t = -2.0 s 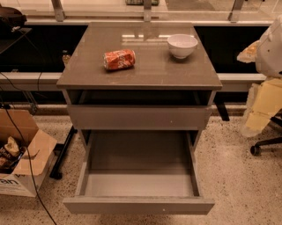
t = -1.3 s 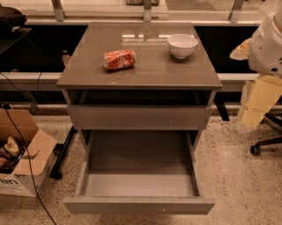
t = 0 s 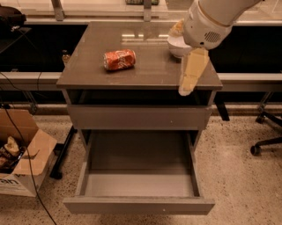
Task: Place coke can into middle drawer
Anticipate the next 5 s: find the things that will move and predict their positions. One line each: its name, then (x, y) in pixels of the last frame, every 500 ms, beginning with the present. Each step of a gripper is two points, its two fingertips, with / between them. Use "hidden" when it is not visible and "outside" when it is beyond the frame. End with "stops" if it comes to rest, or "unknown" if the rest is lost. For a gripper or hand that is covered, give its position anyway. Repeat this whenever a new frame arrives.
red coke can: (119, 60) (119, 60) (119, 60) (119, 60) (119, 60) (119, 60) (119, 60) (115, 61) (106, 63) (106, 58) (108, 50)
robot gripper: (184, 93)/(170, 34) (166, 79)/(153, 26) (146, 70)/(135, 26) (142, 70)/(133, 25) (133, 72)/(127, 27) (128, 76)/(123, 36) (123, 81)/(119, 44) (121, 80)/(117, 53) (118, 75)/(117, 56) (119, 69)/(118, 51) (122, 63)/(121, 43)

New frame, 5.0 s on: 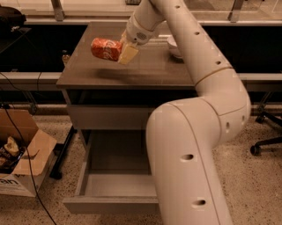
red coke can: (108, 50) (116, 42) (128, 51) (136, 69) (138, 84) (140, 99) (143, 116) (147, 130) (152, 142) (150, 144) (150, 152)
robot gripper: (122, 63)/(121, 43) (131, 57)/(130, 34) (143, 68)/(143, 43) (151, 86)/(152, 61) (152, 100)/(153, 77) (153, 114)/(154, 93) (154, 130)/(156, 111) (158, 144)/(159, 126) (161, 156)/(163, 139) (159, 158)/(162, 142) (159, 166)/(161, 150)

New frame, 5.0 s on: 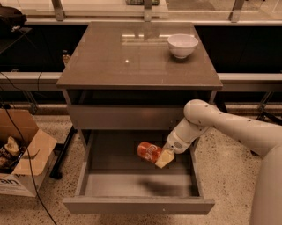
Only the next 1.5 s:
red coke can: (150, 152) (151, 160) (154, 168) (156, 173)
robot gripper: (159, 166)/(161, 150) (160, 173)/(162, 158) (161, 180)/(163, 166) (162, 185)/(164, 171)

